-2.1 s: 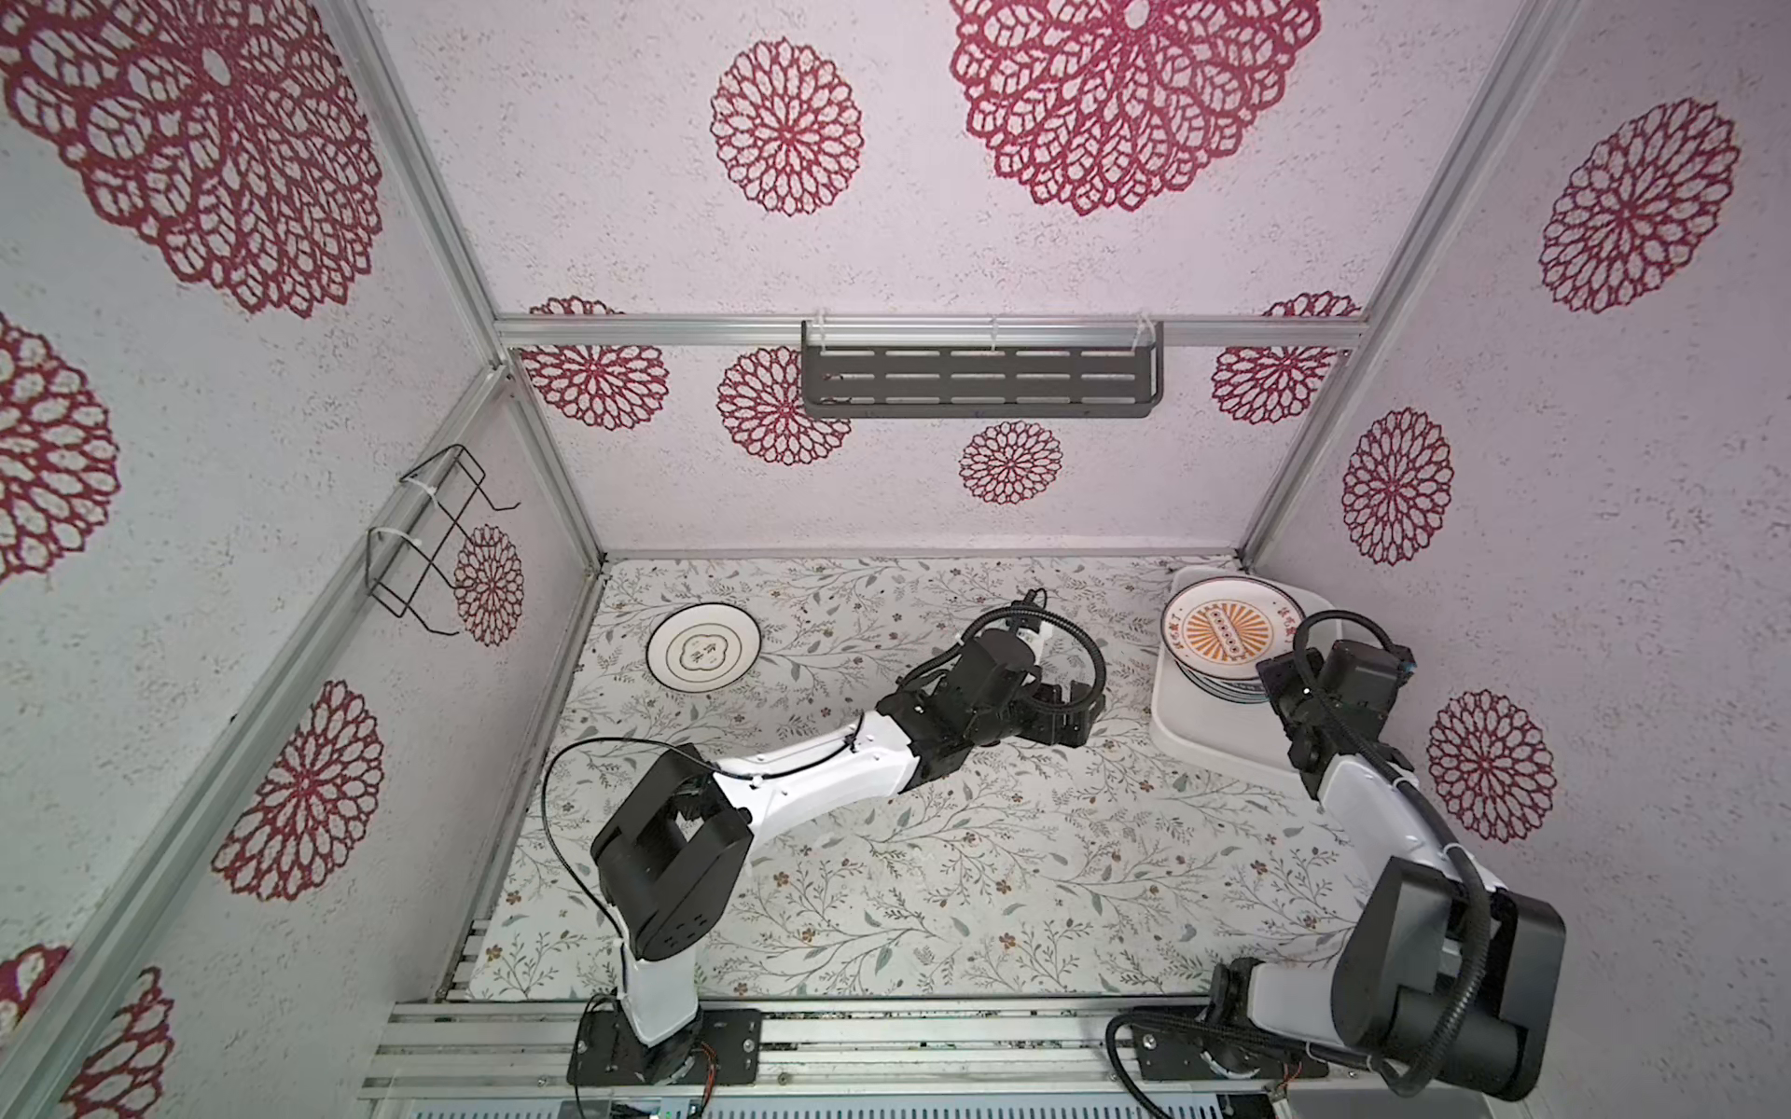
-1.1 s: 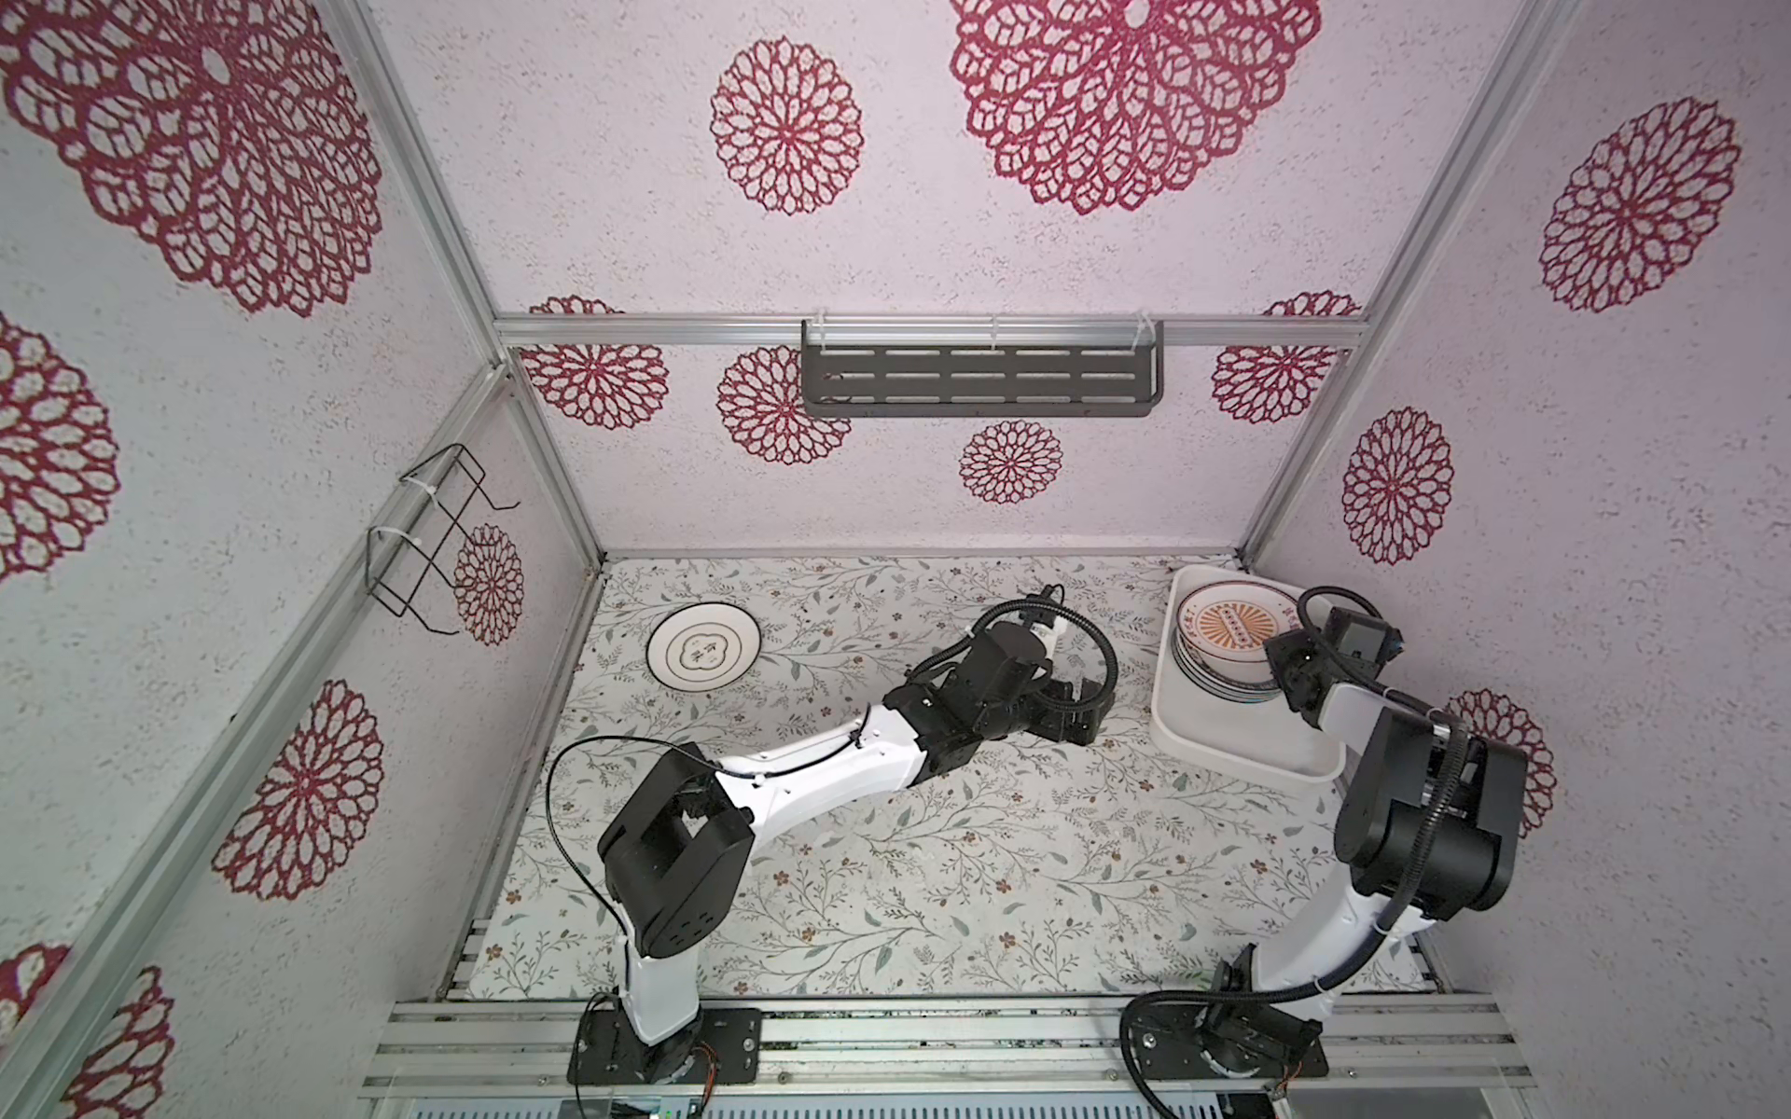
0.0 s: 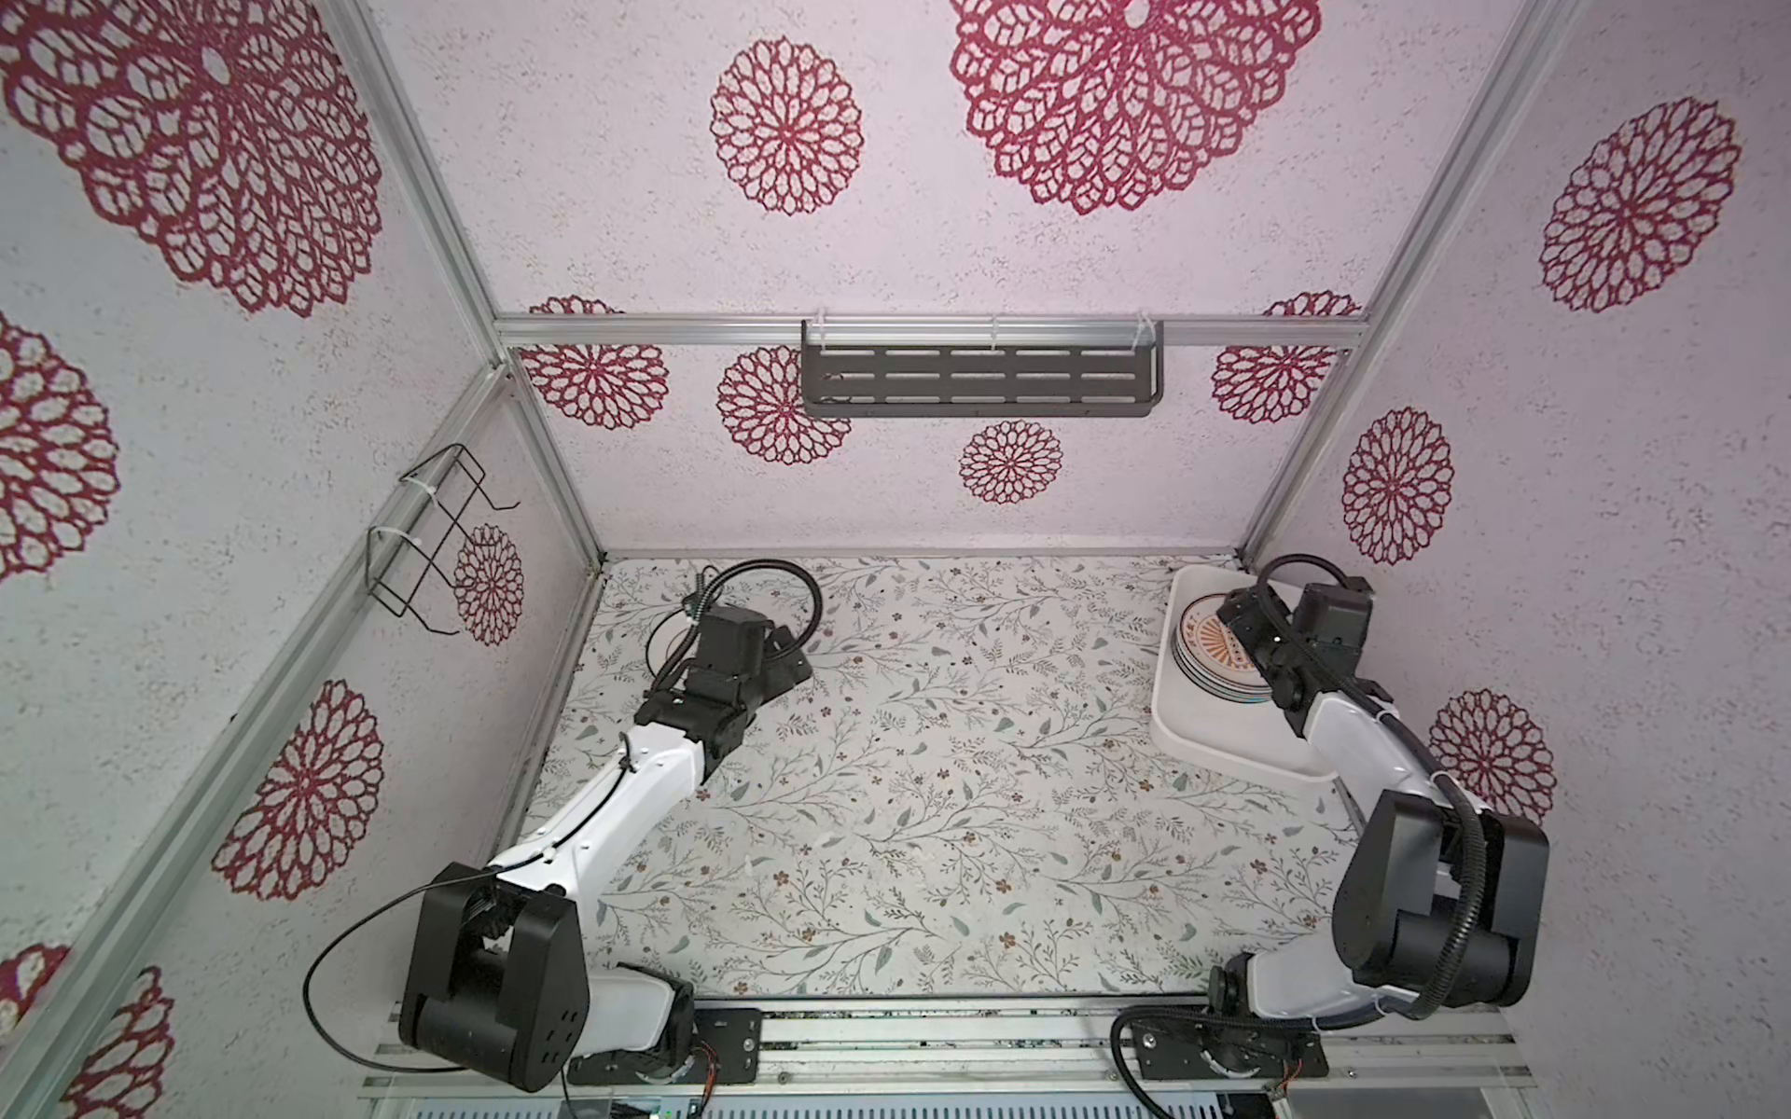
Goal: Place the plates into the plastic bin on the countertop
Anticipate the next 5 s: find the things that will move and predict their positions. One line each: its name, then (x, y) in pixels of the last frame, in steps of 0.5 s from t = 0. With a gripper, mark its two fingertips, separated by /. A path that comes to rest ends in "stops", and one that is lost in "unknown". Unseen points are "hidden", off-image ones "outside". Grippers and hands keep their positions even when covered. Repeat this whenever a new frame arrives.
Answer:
white plate with dark rim: (702, 646) (702, 646) (702, 646) (712, 636) (729, 618) (804, 604) (960, 646) (993, 647) stops
robot's left gripper: (734, 679)/(795, 646) (632, 729)/(678, 676) (641, 714)/(673, 663) (666, 677)/(680, 652) (679, 674)/(681, 668) (762, 621)/(764, 617) (912, 662)/(916, 659) (934, 658)/(939, 654) (938, 656)/(943, 652) stops
robot's right gripper: (1230, 594)/(1265, 641) (1056, 596)/(1101, 623) (911, 673)/(951, 678) (878, 665)/(917, 671) (894, 670)/(940, 678) (981, 665)/(1029, 679) (1029, 660)/(1073, 675) (1046, 677)/(1063, 686) (1044, 669)/(1063, 684) (1054, 675)/(1074, 691) (1053, 660)/(1054, 662)

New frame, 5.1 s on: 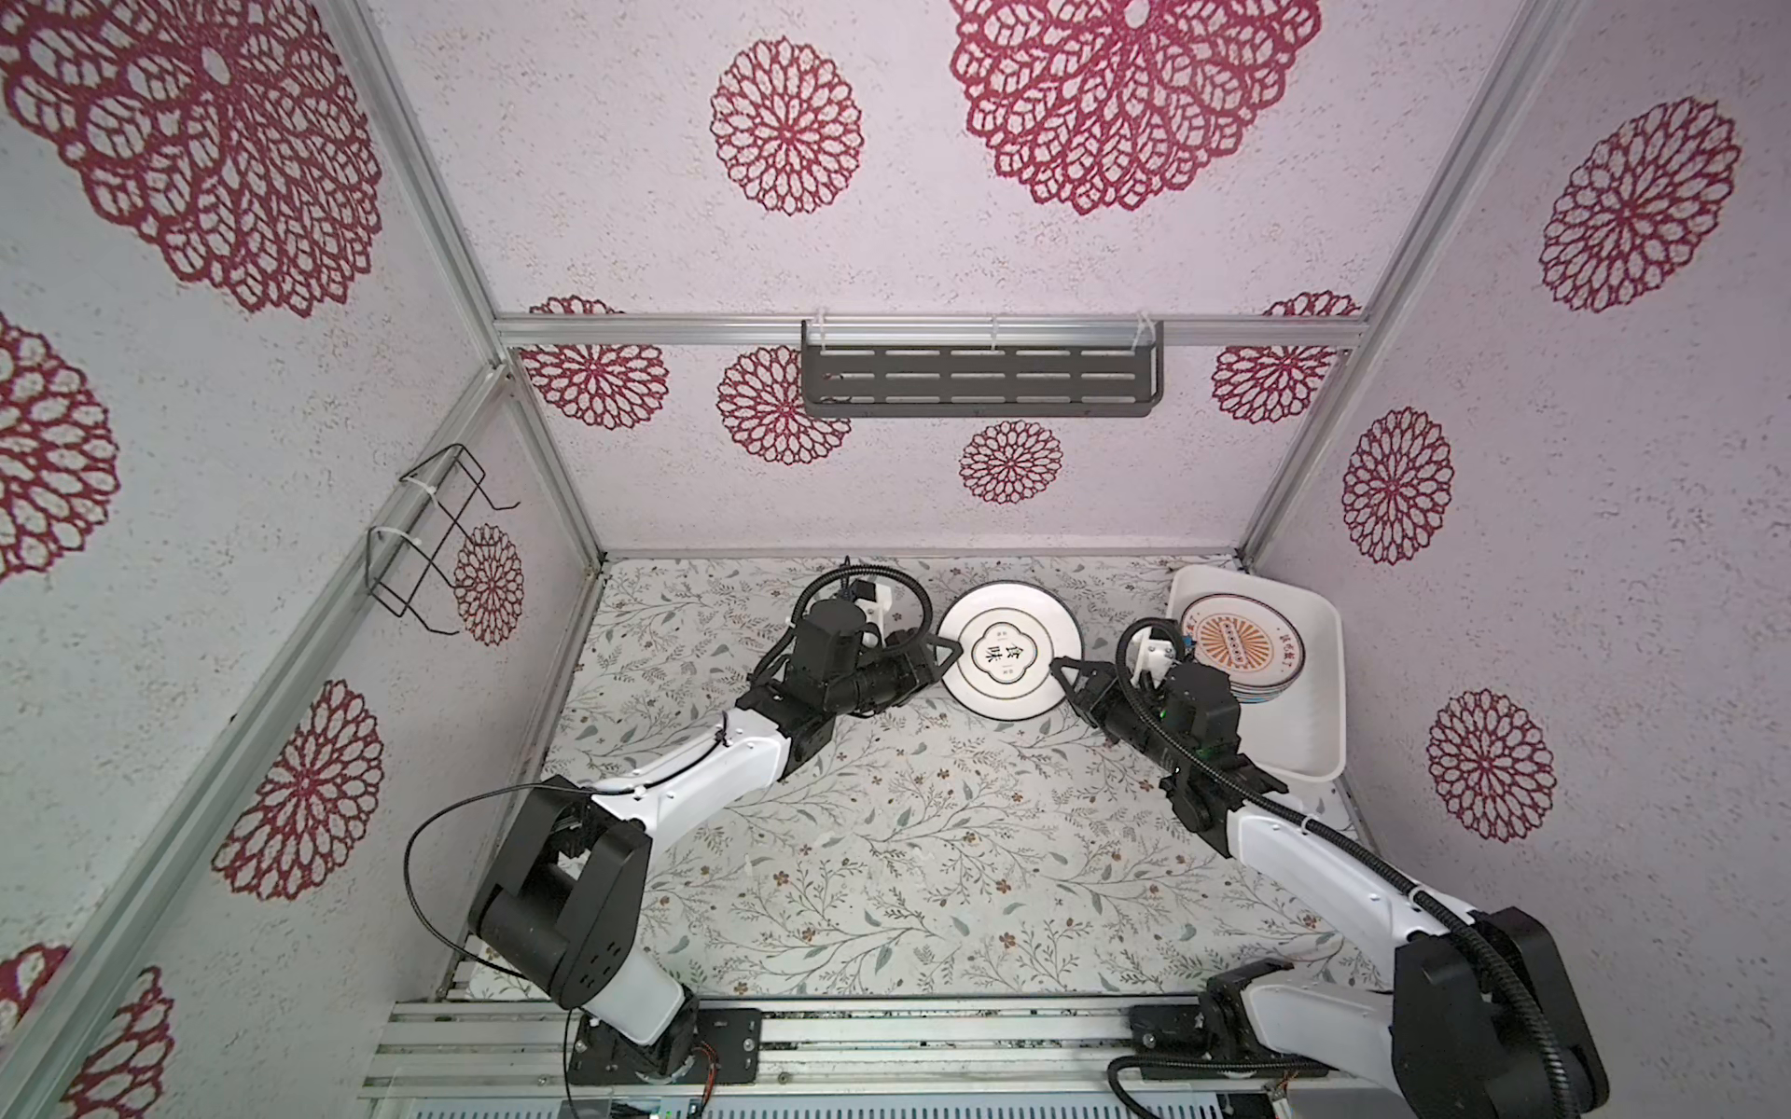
white plate with dark rim: (1007, 649) (1096, 660) (1211, 641) (1232, 620) (1233, 627) stops
robot's left gripper: (943, 664)/(963, 650) (929, 671)/(978, 658) (1015, 716)/(1080, 736) (1050, 716)/(1118, 742) (1048, 714)/(1116, 740) (1030, 715)/(1100, 740) (931, 687)/(1007, 704) (639, 691)/(721, 663) (604, 737)/(678, 713) (602, 710)/(672, 688) (607, 695)/(677, 675)
robot's right gripper: (1055, 664)/(1056, 666) (1140, 682)/(1141, 685) (1249, 663)/(1250, 666) (1266, 643)/(1266, 646) (1266, 645)/(1268, 656) (1278, 636)/(1292, 671) (1267, 630)/(1299, 680) (1206, 669)/(1270, 708) (1176, 710)/(1249, 736) (1153, 703)/(1227, 714) (1161, 704)/(1234, 715)

